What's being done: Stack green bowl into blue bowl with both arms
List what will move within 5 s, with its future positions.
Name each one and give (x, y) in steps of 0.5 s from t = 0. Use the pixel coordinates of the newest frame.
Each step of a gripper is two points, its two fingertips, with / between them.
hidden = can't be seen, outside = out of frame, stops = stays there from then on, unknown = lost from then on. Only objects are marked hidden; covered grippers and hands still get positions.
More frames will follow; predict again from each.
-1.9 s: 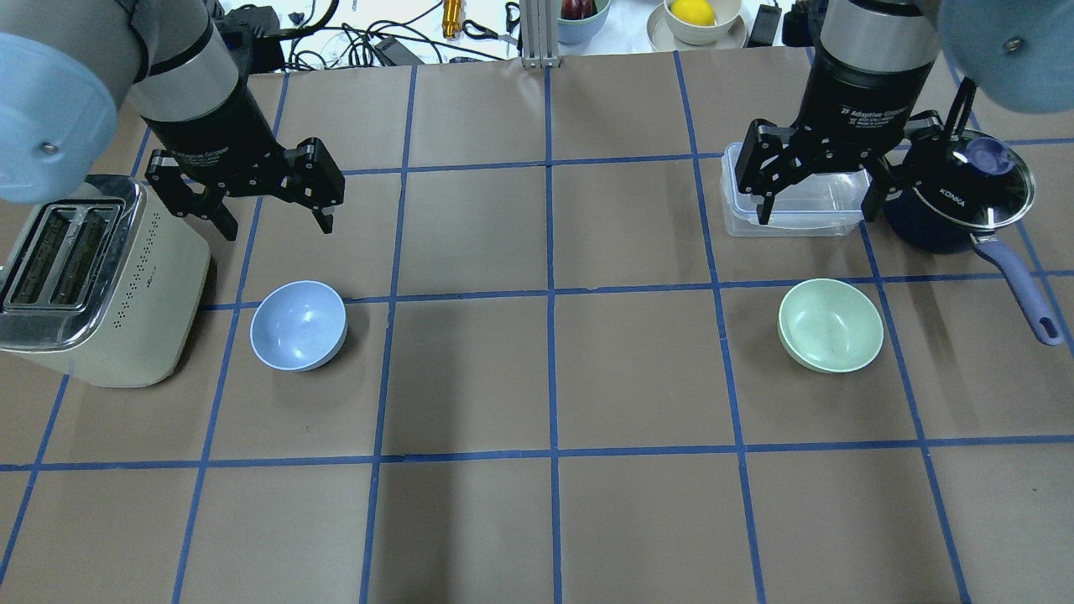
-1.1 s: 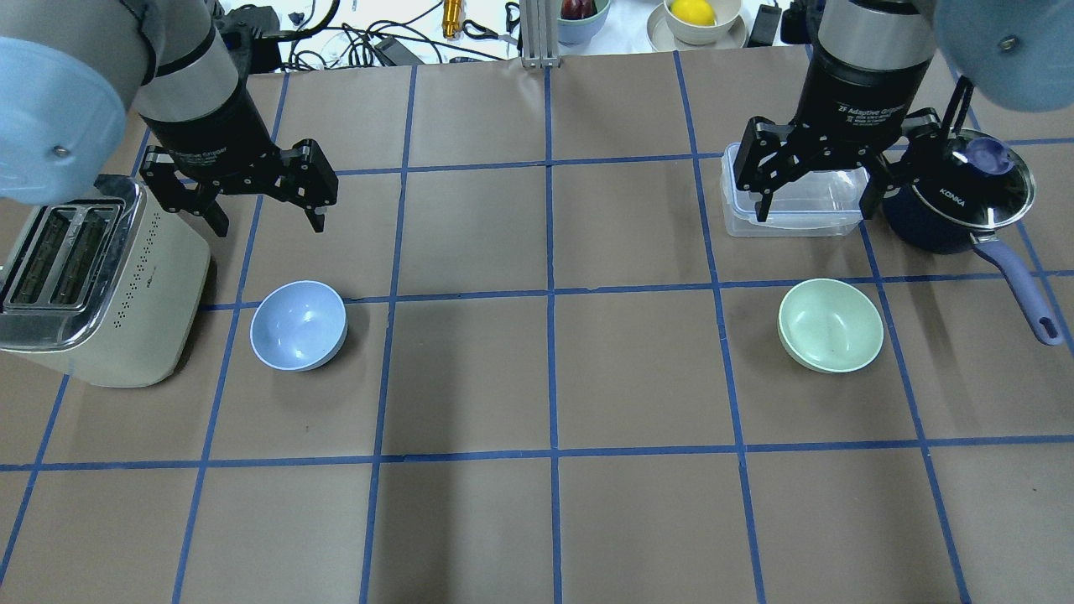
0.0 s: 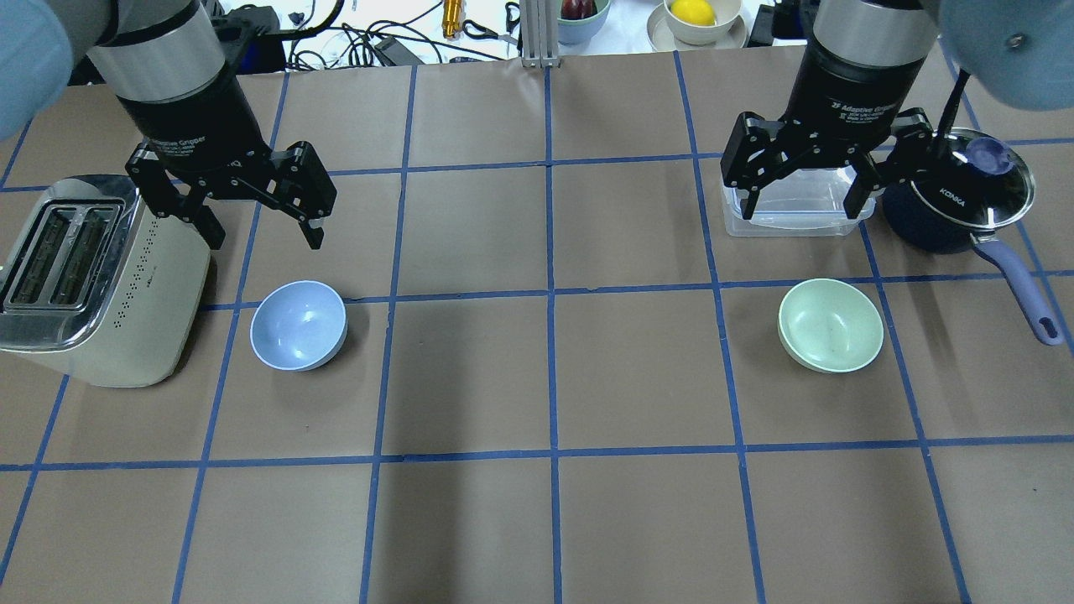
blue bowl: (299, 325) (299, 325) (299, 325) (299, 325) (299, 325) (299, 325) (299, 325) (299, 325) (310, 306) (360, 251) (443, 258)
robot's left gripper: (225, 244)/(316, 243) (246, 247)/(332, 244) (239, 252)/(322, 247) (230, 272)/(304, 261) (220, 298)/(287, 290) (228, 314)/(291, 305) (230, 331)/(290, 322) (246, 335)/(281, 333) (260, 320)/(264, 320) (320, 254)/(324, 254) (452, 257)/(455, 257)

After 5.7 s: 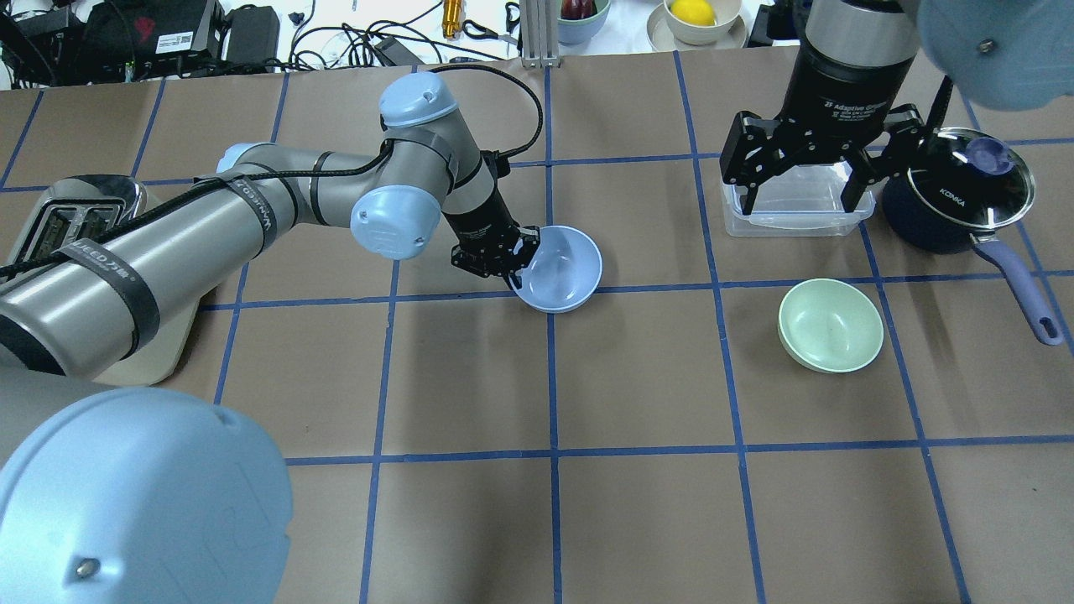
green bowl: (831, 325) (831, 325) (831, 325) (831, 325) (831, 325) (831, 326) (845, 319) (856, 264) (798, 205) (677, 201) (601, 221)
robot's left gripper: (513, 284)/(516, 283) (475, 268)/(510, 262) (371, 214)/(439, 212) (250, 185)/(330, 187) (226, 188)/(309, 193) (230, 190)/(312, 196) (233, 198)/(315, 203) (232, 198)/(314, 204) (228, 197)/(310, 203) (208, 194)/(291, 200) (198, 193)/(282, 198)
robot's right gripper: (749, 207)/(841, 205) (749, 210)/(841, 207) (748, 209)/(833, 205) (732, 228)/(806, 224) (745, 282)/(813, 277) (761, 311)/(823, 305) (792, 314)/(811, 312) (811, 273)/(815, 272) (742, 198)/(745, 199) (620, 199)/(623, 199) (546, 219)/(549, 219)

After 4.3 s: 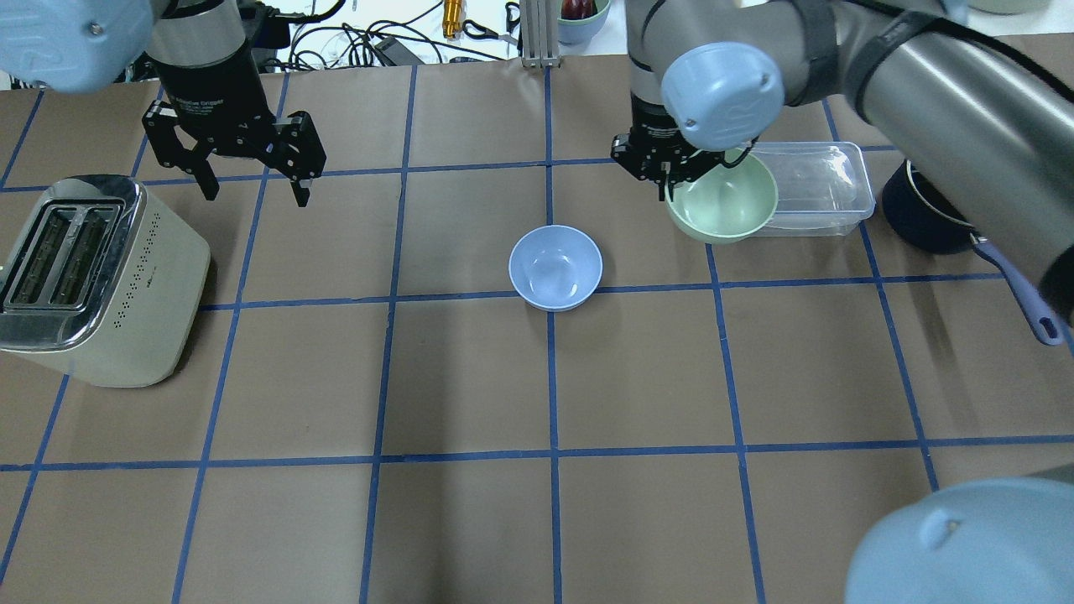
green bowl: (722, 196) (623, 211) (572, 234) (564, 248) (557, 261) stops
robot's left gripper: (217, 195)/(301, 201) (200, 193)/(284, 198) (197, 193)/(282, 199) (197, 194)/(282, 199) (202, 197)/(286, 201) (247, 211)/(327, 212) (325, 224)/(405, 223) (338, 258)/(418, 265) (285, 259)/(367, 269) (269, 259)/(353, 269) (269, 259)/(352, 268)
robot's right gripper: (667, 194)/(671, 194) (568, 209)/(571, 209) (528, 236)/(531, 237) (520, 252)/(524, 252) (501, 250)/(546, 249) (534, 214)/(602, 208) (621, 189)/(701, 180) (673, 214)/(759, 208) (681, 203)/(768, 203) (696, 214)/(784, 217) (718, 248)/(812, 252)

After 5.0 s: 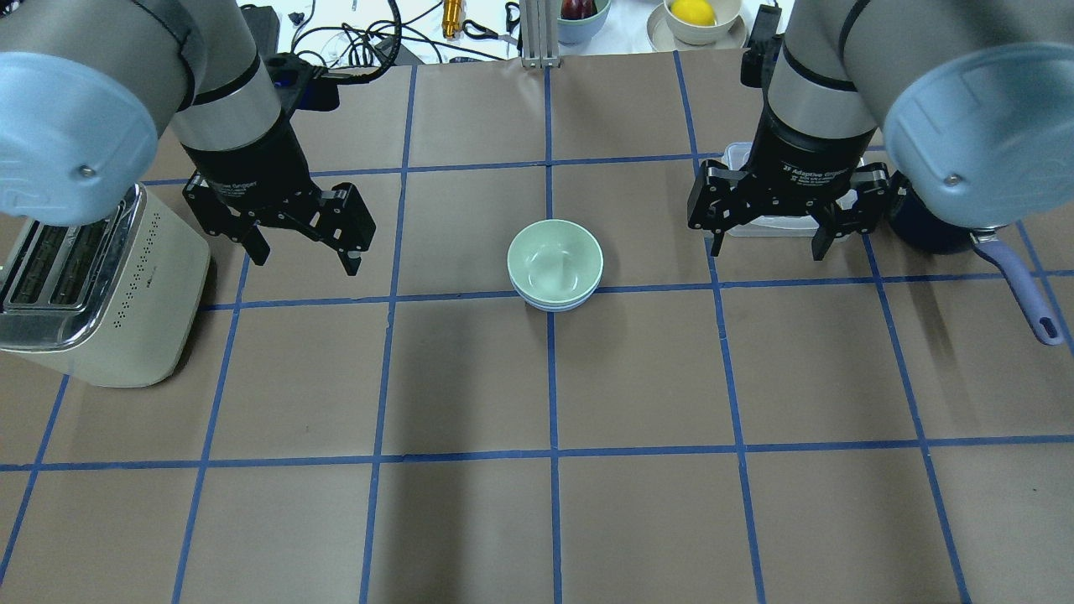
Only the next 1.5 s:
robot's right gripper: (718, 248)/(811, 251) (728, 241)/(828, 245) (724, 231)/(821, 235) (726, 217)/(821, 221)

